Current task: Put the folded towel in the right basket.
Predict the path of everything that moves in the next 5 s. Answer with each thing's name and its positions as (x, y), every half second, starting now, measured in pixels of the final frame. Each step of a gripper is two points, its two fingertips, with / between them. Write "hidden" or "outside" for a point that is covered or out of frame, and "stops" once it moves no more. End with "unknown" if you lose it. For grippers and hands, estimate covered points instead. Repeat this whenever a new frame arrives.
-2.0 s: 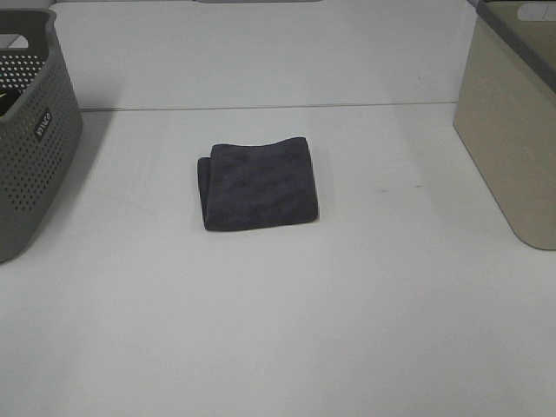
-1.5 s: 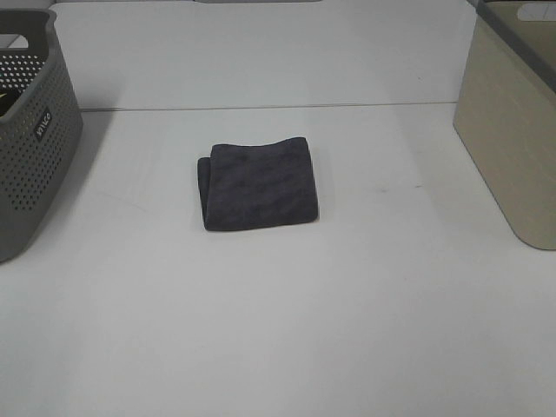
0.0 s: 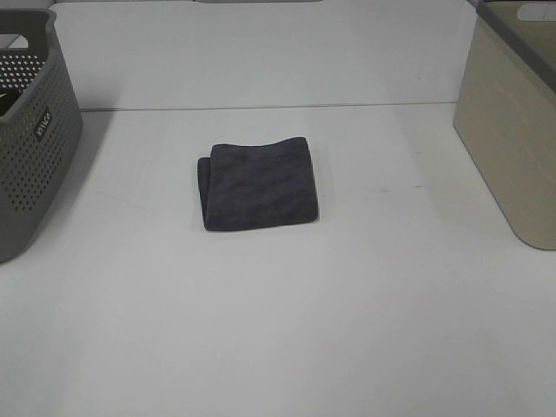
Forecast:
dark grey folded towel: (259, 185) (259, 185) (259, 185) (259, 185) (259, 185) (259, 185) (259, 185) (259, 185) (259, 185) (255, 185) (262, 171)
black robot gripper: outside outside outside outside outside outside outside (306, 139)/(349, 146) (288, 173)/(328, 183) (281, 178)/(306, 180) (291, 156)/(303, 156)

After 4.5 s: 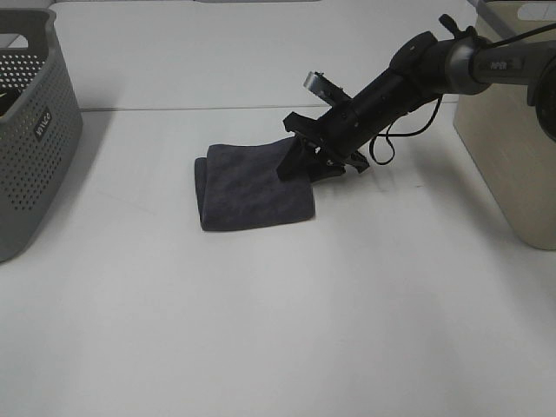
dark grey folded towel: (255, 185) (258, 177) (323, 89) (456, 22) hidden hidden hidden hidden hidden hidden hidden
black robot gripper: (281, 178)/(307, 181) (288, 164)/(300, 164) (328, 43)/(336, 44) outside outside outside outside outside outside outside outside

